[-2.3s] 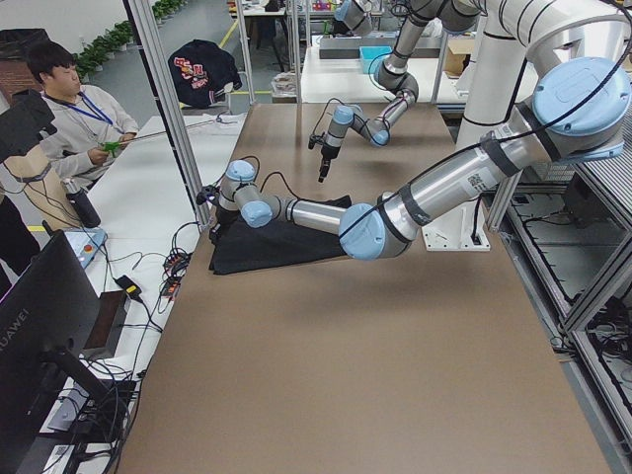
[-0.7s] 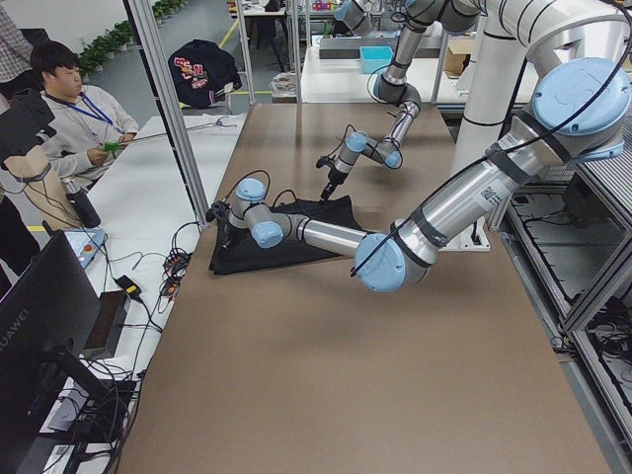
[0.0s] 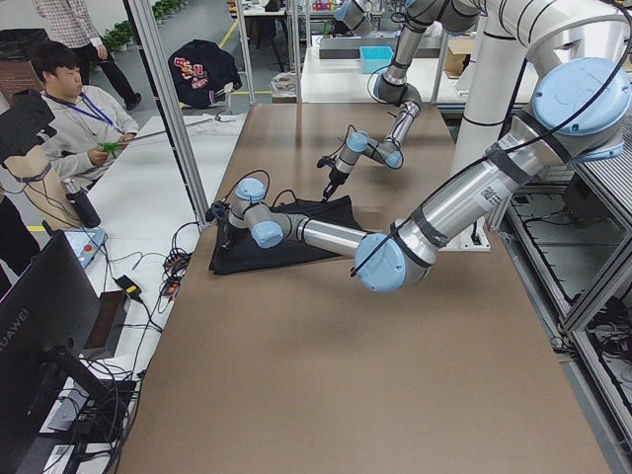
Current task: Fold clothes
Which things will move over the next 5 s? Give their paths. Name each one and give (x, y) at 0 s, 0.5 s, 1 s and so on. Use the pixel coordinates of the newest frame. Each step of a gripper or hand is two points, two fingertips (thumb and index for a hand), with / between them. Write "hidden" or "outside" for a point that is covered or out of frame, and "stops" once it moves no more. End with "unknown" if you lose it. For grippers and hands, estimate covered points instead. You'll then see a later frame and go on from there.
black garment: (281, 235) (281, 235) (281, 235) (281, 235) (281, 235) (290, 233) (299, 231) (305, 230) stops
left gripper: (223, 248)/(227, 247) (223, 249)/(227, 248) (223, 249)/(227, 248) (223, 250)/(227, 249) (223, 251)/(227, 250) (224, 255)/(228, 255) (225, 259)/(229, 261) (225, 262)/(230, 266) stops
right gripper: (321, 201)/(324, 203) (321, 201)/(324, 203) (321, 201)/(324, 203) (321, 201)/(324, 203) (323, 200)/(326, 202) (332, 199)/(335, 201) (341, 199)/(345, 201) (352, 200)/(357, 202) (367, 206)/(375, 207) stops

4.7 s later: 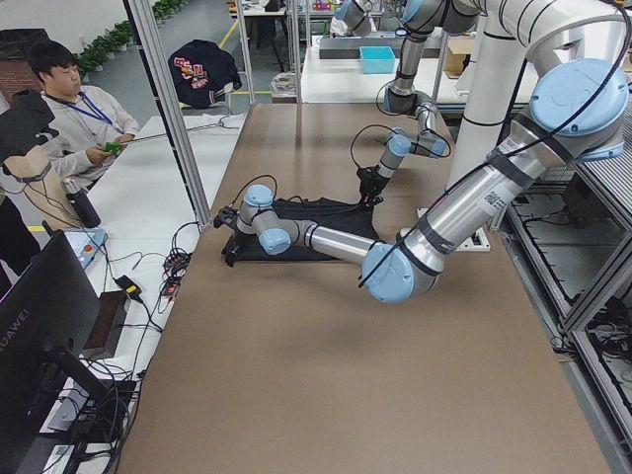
left gripper: (226, 264)/(231, 267) (227, 265)/(232, 269) (230, 267)/(235, 271) (234, 269)/(239, 273) (234, 270)/(239, 274) (234, 270)/(239, 274) (234, 270)/(239, 274) (234, 269)/(239, 273) (237, 268)/(242, 271) (272, 263)/(277, 266) (307, 259)/(312, 261)
right gripper: (368, 204)/(373, 205) (368, 204)/(373, 205) (370, 201)/(375, 202) (373, 198)/(377, 199) (366, 193)/(374, 197) (343, 195)/(351, 198) (320, 198)/(327, 200) (302, 200)/(308, 201) (298, 198)/(304, 198) (309, 194)/(315, 194) (319, 189)/(325, 190)

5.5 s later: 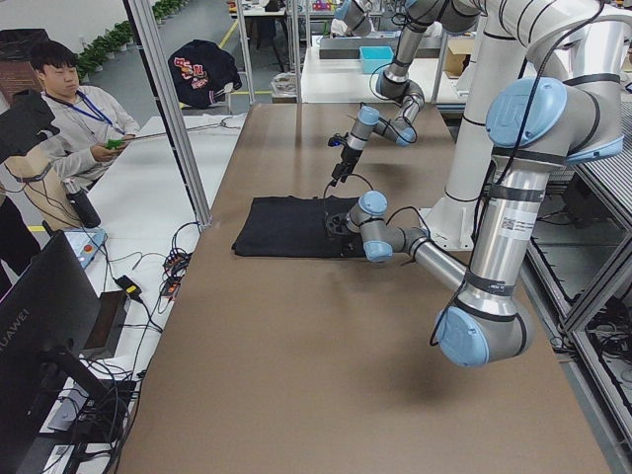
left gripper: (342, 254)/(348, 256) (371, 262)/(377, 265) (377, 261)/(383, 264) (379, 257)/(384, 260) (379, 255)/(384, 258) (379, 254)/(383, 256) stops
right gripper: (330, 185)/(336, 186) (339, 184)/(344, 184) (341, 184)/(346, 184) (341, 184)/(346, 184) (342, 188)/(347, 188) (345, 193)/(349, 194) (348, 200)/(353, 200) (352, 202)/(356, 202) (355, 203)/(359, 204) stops
hand on the left: (108, 147)/(114, 151) (108, 147)/(114, 151) (105, 143)/(111, 149) (102, 139)/(109, 146) (76, 110)/(77, 111) (53, 85)/(48, 81) stops

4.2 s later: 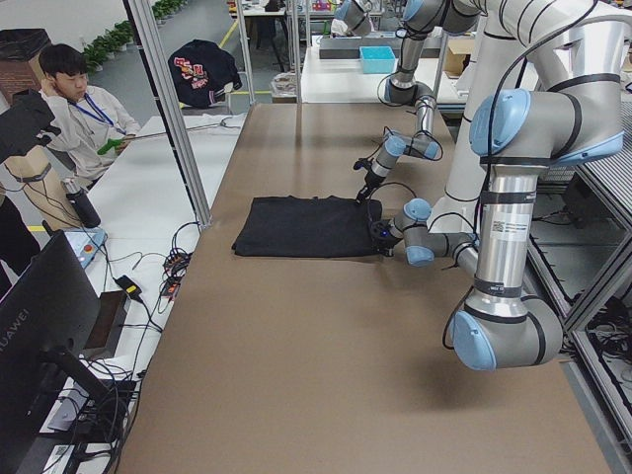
black garment: (312, 227) (312, 227) (314, 225) (319, 220) (321, 216) (308, 217) (299, 218) (297, 219) stops
left gripper: (379, 254)/(383, 256) (379, 251)/(383, 253) (377, 244)/(381, 246) (370, 226)/(374, 227) (358, 210)/(362, 211) (320, 210)/(324, 211) (289, 212)/(293, 213) (281, 222)/(286, 223) (275, 231)/(280, 232) stops
right gripper: (355, 203)/(359, 204) (356, 201)/(360, 202) (357, 195)/(361, 196) (357, 181)/(361, 182) (354, 170)/(358, 171) (334, 172)/(338, 173) (314, 176)/(318, 177) (300, 184)/(304, 185) stops
hand on the left: (50, 84)/(44, 80) (50, 85)/(44, 81) (49, 85)/(44, 81) (49, 86)/(44, 82) (48, 86)/(44, 82) (49, 86)/(44, 82) (49, 86)/(44, 82) (50, 87)/(44, 83) (52, 86)/(47, 82) (53, 85)/(48, 80) (61, 92)/(59, 89)

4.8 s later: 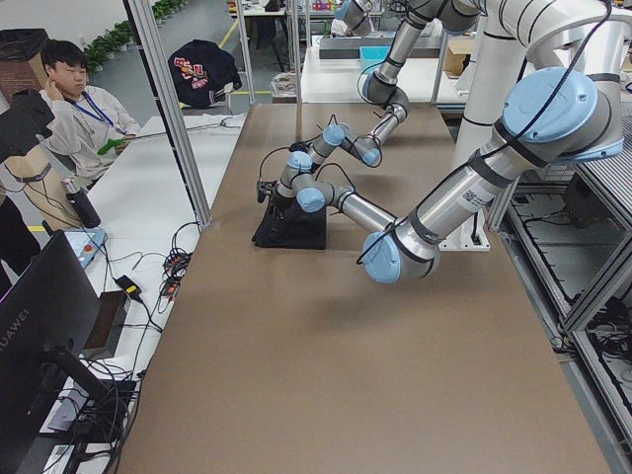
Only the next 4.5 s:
green-handled reacher tool: (168, 133) (168, 133) (168, 133) (168, 133) (168, 133) (168, 133) (168, 133) (168, 133) (163, 127) (156, 118)
left gripper: (271, 230)/(276, 232) (271, 230)/(276, 232) (271, 231)/(276, 233) (271, 231)/(276, 233) (271, 232)/(277, 234) (272, 232)/(277, 234) (275, 240)/(281, 242) (269, 279)/(274, 281) (260, 352)/(266, 355) (257, 419)/(264, 423)
right gripper: (296, 180)/(301, 182) (298, 182)/(303, 184) (300, 184)/(305, 185) (302, 185)/(307, 187) (287, 187)/(292, 188) (270, 188)/(275, 189) (269, 183)/(274, 184) (278, 162)/(283, 163) (292, 125)/(298, 125) (302, 91)/(309, 92)
hand on the left: (53, 84)/(48, 79) (72, 104)/(72, 102) (91, 123)/(95, 124) (110, 143)/(119, 147) (111, 145)/(121, 149) (111, 144)/(121, 148) (109, 145)/(119, 149) (108, 146)/(119, 150) (106, 147)/(116, 151) (103, 147)/(111, 151)
hand on the right: (122, 139)/(117, 149) (123, 139)/(118, 148) (123, 139)/(119, 148) (123, 139)/(120, 147) (123, 139)/(120, 147) (123, 138)/(120, 146) (123, 138)/(120, 147) (121, 138)/(120, 147) (116, 138)/(116, 147) (109, 137)/(110, 147)

